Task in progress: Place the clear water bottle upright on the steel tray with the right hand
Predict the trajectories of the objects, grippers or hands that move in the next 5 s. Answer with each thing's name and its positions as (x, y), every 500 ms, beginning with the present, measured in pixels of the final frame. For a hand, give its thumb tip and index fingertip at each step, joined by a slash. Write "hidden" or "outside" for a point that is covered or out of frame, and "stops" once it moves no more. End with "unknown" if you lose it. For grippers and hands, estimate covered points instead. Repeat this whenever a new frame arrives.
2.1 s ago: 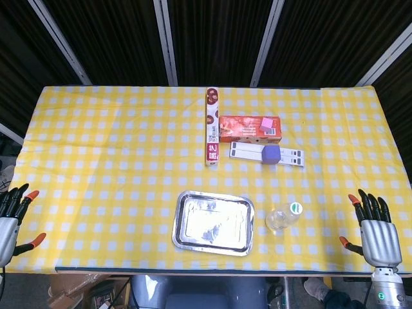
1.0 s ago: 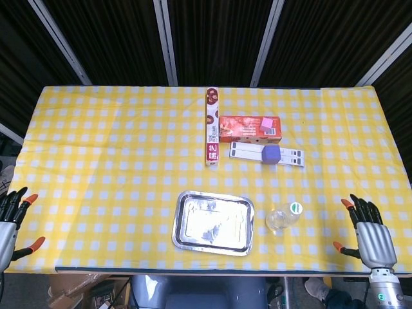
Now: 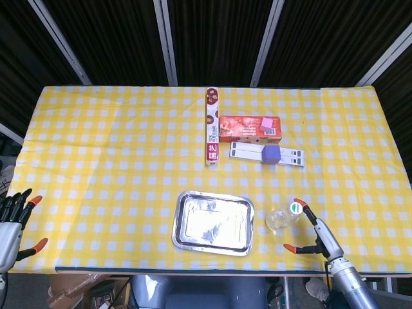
clear water bottle: (283, 217) (279, 217) (278, 219) (271, 220) (251, 221) (242, 222) (245, 218) (248, 213) (247, 218) (280, 189) (277, 199)
left robot hand: (48, 239)/(42, 196) (48, 239)/(42, 196) (47, 239)/(40, 196) (46, 239)/(40, 196) (45, 238)/(38, 195) (44, 236)/(36, 193) (43, 235)/(34, 192) stops
right robot hand: (284, 245)/(294, 200) (271, 240)/(278, 200) (265, 229)/(268, 206) (256, 223)/(257, 209) (237, 227)/(237, 213) (229, 230)/(228, 217) (232, 227)/(231, 214) (234, 222)/(233, 207) (233, 228)/(232, 214) (259, 198)/(259, 181) (259, 210)/(258, 196)

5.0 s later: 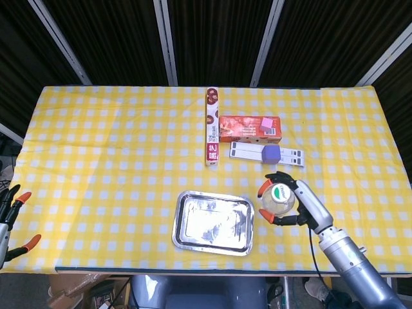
clear water bottle: (277, 199) (255, 218) (271, 215) (293, 213) (248, 220) (281, 206) (290, 212) (250, 220) (221, 223) (221, 223) (221, 227)
right robot hand: (259, 210)/(258, 196) (239, 228)/(238, 214) (256, 223)/(256, 210) (277, 220)/(277, 208) (233, 227)/(233, 214) (265, 211)/(267, 199) (275, 217)/(274, 205) (236, 229)/(235, 216) (207, 230)/(207, 218) stops

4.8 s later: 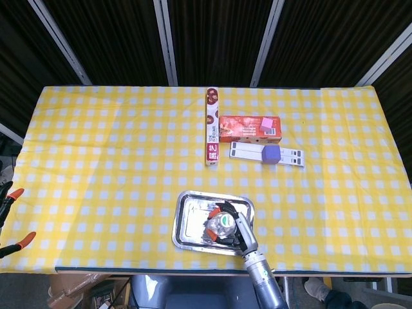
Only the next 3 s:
right robot hand: (207, 230)/(208, 218) (207, 233)/(209, 221) (200, 243)/(202, 214) (210, 252)/(212, 210) (256, 260)/(256, 215) (300, 257)/(297, 219) (331, 238)/(330, 200)

